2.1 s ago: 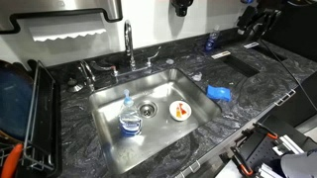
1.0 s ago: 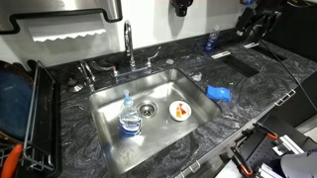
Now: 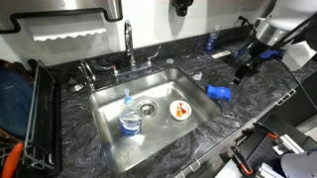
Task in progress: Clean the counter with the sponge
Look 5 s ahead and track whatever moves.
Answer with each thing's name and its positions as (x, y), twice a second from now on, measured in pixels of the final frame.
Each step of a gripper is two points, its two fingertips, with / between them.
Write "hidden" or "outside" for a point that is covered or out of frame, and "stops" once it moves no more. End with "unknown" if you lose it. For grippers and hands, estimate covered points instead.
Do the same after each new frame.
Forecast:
gripper: (248, 73)/(236, 82) (247, 71)/(237, 80) (231, 62)/(224, 73) (227, 73)/(224, 83) (219, 85)/(219, 91) (219, 93)/(219, 93) (221, 93)/(221, 93) (218, 92)/(218, 92) (215, 89)/(215, 90) (215, 82)/(215, 82) (214, 80)/(214, 80)

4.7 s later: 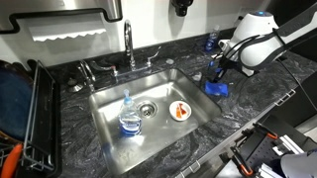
gripper: (215, 81)/(215, 81) (214, 76)/(213, 76) (213, 76)/(213, 76) (214, 83)/(214, 83) (215, 89)/(215, 89) (212, 90)/(212, 90) (211, 88)/(210, 88) (211, 80)/(211, 80) (209, 78)/(209, 78) (209, 75)/(209, 76) (214, 82)/(214, 82)

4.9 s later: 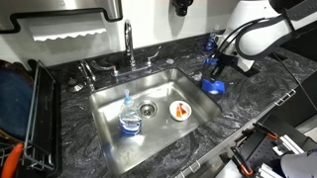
blue sponge: (213, 87) (213, 87) (213, 87) (212, 86) (212, 86) (212, 84) (212, 81) (212, 78) (212, 74) stops
gripper: (212, 82)/(212, 82) (217, 82)/(217, 82) (216, 86)/(216, 86) (213, 86)/(213, 86) (213, 86)/(213, 86) (213, 85)/(213, 85) (213, 82)/(213, 82) (213, 79)/(213, 79) (212, 75)/(212, 75) stops

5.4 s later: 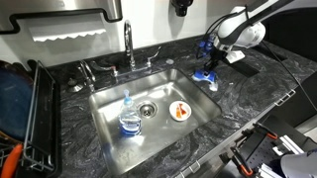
blue sponge: (205, 76) (201, 77) (204, 77) (212, 77) (220, 78) (221, 78) (214, 80) (208, 82) (206, 82) (208, 83) (215, 82)
gripper: (206, 76)/(205, 76) (202, 78)/(202, 78) (203, 78)/(203, 78) (212, 78)/(212, 78) (222, 78)/(222, 78) (222, 79)/(222, 79) (215, 80)/(215, 80) (209, 82)/(209, 82) (207, 83)/(207, 83) (207, 83)/(207, 83) (216, 82)/(216, 82)

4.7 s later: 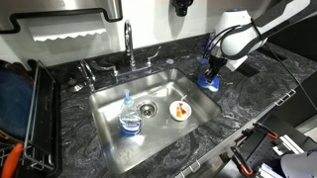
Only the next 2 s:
blue sponge: (209, 83) (218, 82) (226, 82) stops
gripper: (209, 83)/(209, 83) (220, 82)/(220, 82) (227, 82)/(227, 82) stops

